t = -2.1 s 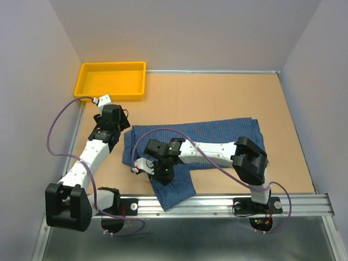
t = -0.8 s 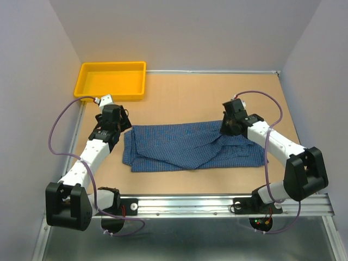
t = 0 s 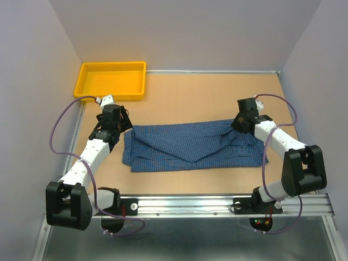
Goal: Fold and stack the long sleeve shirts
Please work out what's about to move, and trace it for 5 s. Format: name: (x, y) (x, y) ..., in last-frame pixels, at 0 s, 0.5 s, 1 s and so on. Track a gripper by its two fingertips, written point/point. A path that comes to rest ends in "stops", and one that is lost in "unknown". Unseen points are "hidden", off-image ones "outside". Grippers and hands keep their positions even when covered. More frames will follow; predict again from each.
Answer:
robot's left gripper: (114, 126)/(127, 122) (115, 127)/(128, 122) (133, 127)/(145, 124) (154, 124)/(165, 119) (149, 129)/(159, 123) (136, 138)/(146, 130) (141, 125)/(151, 118) (125, 126)/(136, 118) (104, 128)/(115, 118) (106, 131)/(116, 122) (124, 130)/(134, 124)
robot's right gripper: (235, 126)/(235, 126) (240, 129)/(240, 129) (240, 134)/(240, 134) (238, 135)/(238, 135) (233, 136)/(233, 137) (226, 134)/(226, 134) (224, 131)/(225, 132) (182, 134)/(183, 134) (158, 208)/(158, 208) (158, 195)/(158, 195) (183, 143)/(184, 143)

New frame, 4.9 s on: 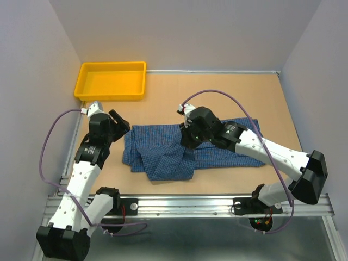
robot's left gripper: (117, 130)/(128, 123) (149, 139)/(159, 136) (146, 143)/(155, 140) (143, 143)/(153, 139) (139, 148)/(148, 144) (139, 148)/(149, 143) (135, 143)/(147, 136) (139, 141)/(151, 135) (144, 135)/(156, 129) (151, 129)/(162, 123) (142, 142)/(151, 134)
robot's right gripper: (180, 144)/(180, 144) (206, 133)/(206, 133) (224, 128)/(224, 128) (218, 128)/(218, 128) (218, 127)/(219, 127) (220, 131)/(221, 132) (227, 129)/(228, 130) (236, 129)/(237, 129) (238, 136)/(239, 136) (233, 136)/(235, 137) (225, 129)/(237, 133)

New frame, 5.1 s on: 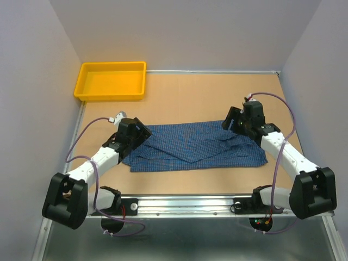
blue checked long sleeve shirt: (195, 145) (195, 145) (194, 146) (194, 146) (194, 146) (194, 146) (194, 146) (197, 147) (197, 147) (193, 150) (188, 160)
robot's left gripper: (141, 140)/(151, 131) (155, 135)/(165, 128) (144, 142)/(150, 133) (168, 130)/(176, 124) (167, 142)/(173, 134) (147, 132)/(154, 124) (140, 138)/(147, 129) (132, 132)/(140, 124) (149, 147)/(159, 141) (153, 134)/(164, 130) (171, 98)/(183, 98)
robot's right gripper: (223, 125)/(235, 129) (205, 120)/(215, 124) (215, 130)/(224, 136) (214, 122)/(222, 127) (220, 122)/(226, 128) (185, 135)/(191, 136) (171, 150)/(178, 152) (195, 132)/(206, 134) (223, 138)/(235, 137) (212, 153)/(223, 153) (191, 184)/(202, 181)

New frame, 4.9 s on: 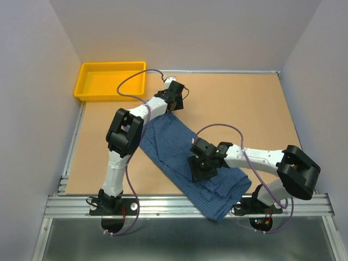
blue checked long sleeve shirt: (188, 160) (188, 161) (188, 161) (195, 158) (202, 154) (202, 154) (202, 153) (202, 152) (197, 145) stops
robot's left gripper: (166, 108)/(178, 107) (165, 92)/(178, 90) (139, 132)/(151, 128) (155, 124)/(167, 122) (176, 95)/(188, 95) (164, 104)/(177, 103) (200, 147)/(210, 154) (208, 158)/(215, 166) (198, 152)/(204, 161) (185, 124)/(194, 130) (179, 118)/(190, 119)
robot's right gripper: (194, 181)/(204, 178) (187, 155)/(197, 151) (194, 143)/(202, 140) (199, 158)/(206, 156) (199, 148)/(207, 147) (205, 107)/(212, 108) (196, 104)/(198, 105) (194, 100)/(195, 100) (210, 89)/(212, 90) (220, 81)/(223, 83) (208, 94)/(211, 95)

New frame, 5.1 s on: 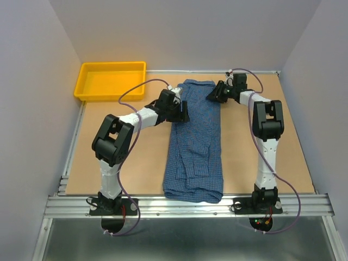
blue checked long sleeve shirt: (195, 142) (196, 142) (196, 141) (196, 141) (196, 141) (196, 141) (196, 141) (196, 141) (196, 135) (195, 127) (195, 127)
robot's left gripper: (179, 119)/(190, 120) (185, 131)/(196, 135) (154, 134)/(166, 133) (144, 136)/(156, 133) (144, 138)/(156, 136) (145, 140)/(157, 138) (149, 141)/(160, 139) (163, 154)/(173, 153) (171, 149)/(178, 148) (168, 143)/(180, 141) (168, 166)/(180, 163)
robot's right gripper: (207, 98)/(210, 99) (214, 93)/(220, 95) (189, 155)/(197, 149) (197, 178)/(204, 169) (199, 176)/(204, 169) (200, 172)/(200, 172) (192, 185)/(197, 177) (208, 147)/(216, 146) (207, 132)/(214, 131) (210, 126)/(222, 127) (222, 153)/(233, 158)

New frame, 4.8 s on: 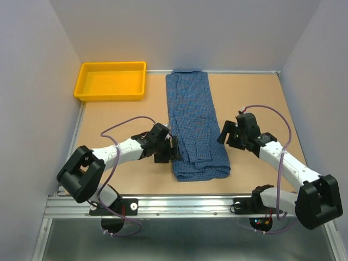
blue checked long sleeve shirt: (195, 127) (195, 127) (195, 127) (195, 130) (194, 121) (194, 110) (193, 106) (193, 104) stops
robot's left gripper: (168, 161)/(181, 158) (172, 168)/(183, 166) (176, 172)/(176, 172) (173, 173)/(173, 173) (172, 148)/(172, 148) (176, 117)/(176, 117) (172, 108)/(172, 108) (173, 99)/(173, 99) (167, 97)/(178, 94) (171, 82)/(182, 80) (185, 123)/(193, 123)
robot's right gripper: (217, 141)/(229, 144) (221, 157)/(231, 163) (220, 162)/(223, 163) (221, 169)/(221, 169) (219, 143)/(219, 143) (213, 116)/(213, 116) (209, 109)/(209, 109) (210, 103)/(210, 103) (209, 100)/(219, 104) (215, 87)/(225, 87) (202, 119)/(206, 119)

